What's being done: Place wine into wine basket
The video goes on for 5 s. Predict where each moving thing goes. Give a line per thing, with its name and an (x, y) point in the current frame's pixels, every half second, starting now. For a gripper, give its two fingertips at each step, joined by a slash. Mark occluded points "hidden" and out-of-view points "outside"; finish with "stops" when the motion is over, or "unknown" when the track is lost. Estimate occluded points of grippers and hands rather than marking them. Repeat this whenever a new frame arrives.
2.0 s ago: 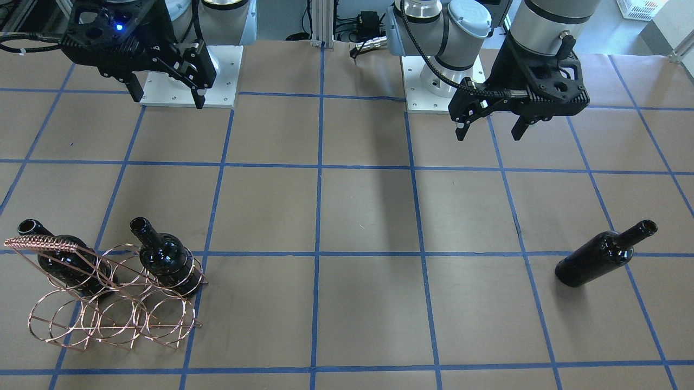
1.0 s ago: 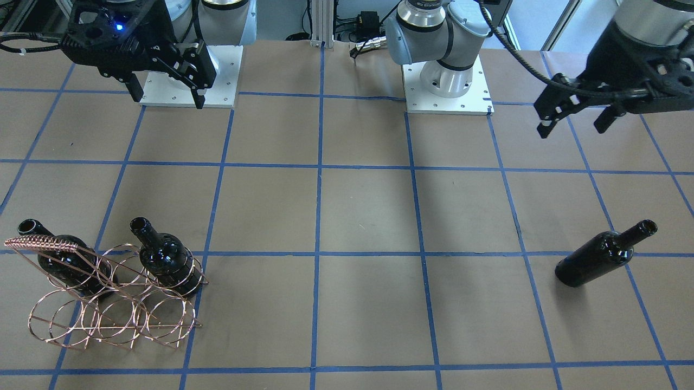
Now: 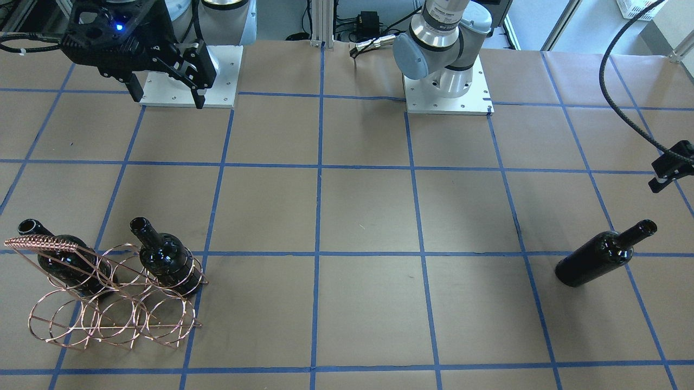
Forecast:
dark wine bottle: (600, 256) (600, 256) (600, 256) (600, 256) (600, 256) (600, 256) (589, 249) (564, 232) (538, 214) (484, 197) (427, 180)
robot's left gripper: outside/(654, 189) (683, 216)/(637, 214) (661, 236)/(619, 235) (655, 237)/(613, 239) (652, 237)/(613, 239) (639, 240)/(618, 241) (635, 241)/(620, 241) (632, 231)/(616, 231) (582, 199)/(565, 198) (477, 156)/(461, 155) (405, 138)/(390, 137)

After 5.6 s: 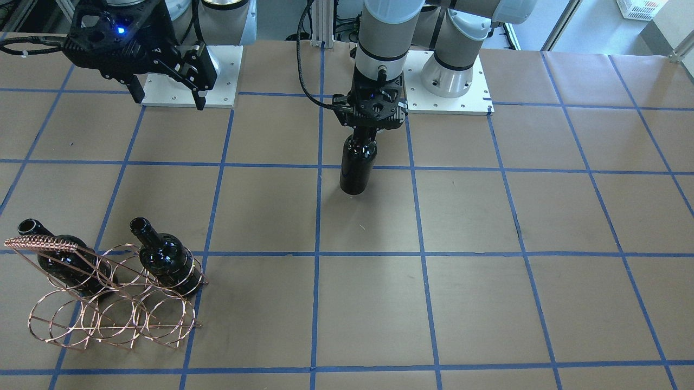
robot's left gripper: (372, 138)/(357, 137) (360, 139)/(346, 138) (360, 137)/(345, 136) (359, 137)/(345, 136) (360, 137)/(345, 136) (371, 135)/(335, 132) (402, 131)/(360, 128) (498, 145)/(451, 144) (559, 148)/(511, 151) (533, 135)/(484, 142) (525, 134)/(476, 141)
robot's right gripper: (199, 109)/(141, 101) (199, 109)/(141, 101) (199, 109)/(141, 101) (199, 109)/(141, 101) (199, 109)/(142, 102) (215, 122)/(164, 117) (247, 136)/(200, 133) (285, 129)/(239, 125) (339, 120)/(292, 118) (365, 120)/(321, 115) (374, 125)/(332, 120)

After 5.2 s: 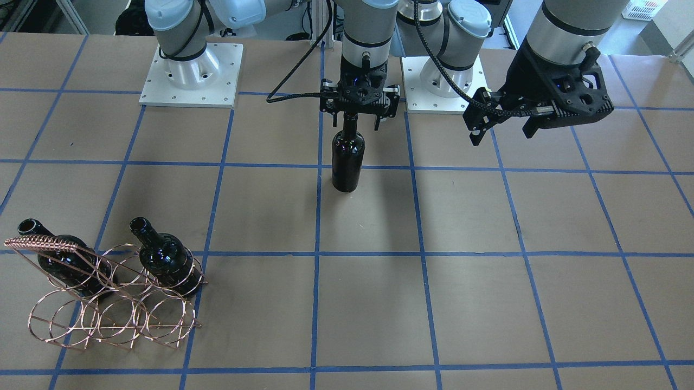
dark wine bottle: (347, 155) (336, 157) (325, 159) (314, 161) (233, 173) (146, 186) (94, 200) (94, 217) (95, 233) (97, 246) (104, 252)
robot's right gripper: (373, 128)/(333, 124) (360, 132)/(341, 131) (356, 132)/(341, 132) (327, 133)/(310, 133) (231, 134)/(211, 135) (112, 138)/(89, 139) (59, 175)/(34, 177) (47, 209)/(22, 211) (52, 217)/(27, 220) (67, 218)/(43, 221) (75, 227)/(51, 230)

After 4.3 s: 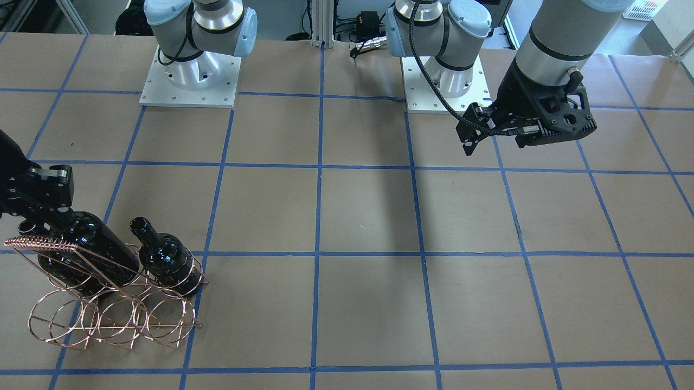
dark wine bottle: (95, 245) (102, 250) (107, 255) (110, 260) stops
robot's right gripper: (61, 217)/(37, 220) (73, 223)/(50, 226) (79, 239)/(56, 243) (90, 253)/(67, 258) (92, 252)/(71, 257) (99, 233)/(46, 244) (102, 159)/(33, 169) (169, 97)/(103, 100) (206, 97)/(144, 100) (170, 112)/(107, 113) (173, 112)/(112, 109)

